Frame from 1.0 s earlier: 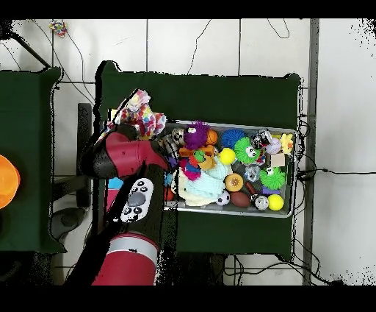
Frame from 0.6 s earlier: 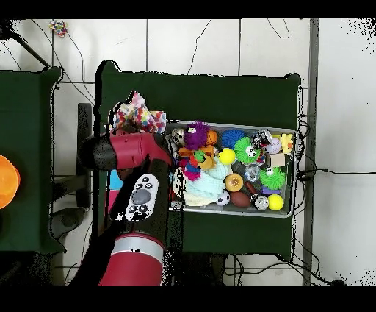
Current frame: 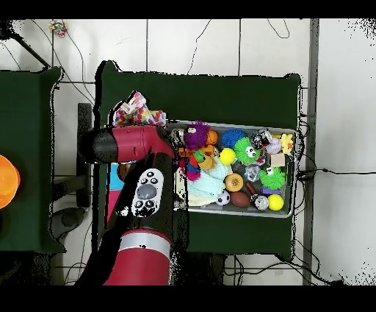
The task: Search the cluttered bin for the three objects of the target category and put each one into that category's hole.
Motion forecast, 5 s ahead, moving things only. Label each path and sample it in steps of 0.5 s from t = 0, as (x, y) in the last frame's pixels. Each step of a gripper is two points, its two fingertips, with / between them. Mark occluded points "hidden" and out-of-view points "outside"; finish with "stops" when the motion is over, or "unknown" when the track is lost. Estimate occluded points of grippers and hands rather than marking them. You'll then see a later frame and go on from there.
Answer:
colorful polka-dot cloth: (132, 125) (132, 125) (132, 125) (132, 125) (130, 125) (128, 124) hidden hidden (125, 130) stops
gripper: (142, 131)/(142, 131) (142, 131)/(142, 131) (134, 131)/(142, 130) (133, 131)/(142, 130) (131, 132)/(140, 131) (123, 136)/(134, 135) (109, 125)/(124, 123) (107, 109)/(123, 107) (124, 108)/(139, 107) (135, 115)/(149, 114) (137, 115)/(150, 113)

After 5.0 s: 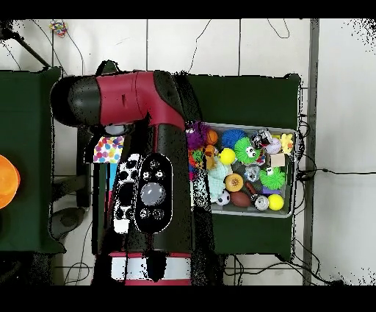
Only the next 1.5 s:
gripper: (137, 115)/(150, 113) (142, 111)/(142, 111) (144, 106)/(144, 106) (145, 101)/(145, 101)

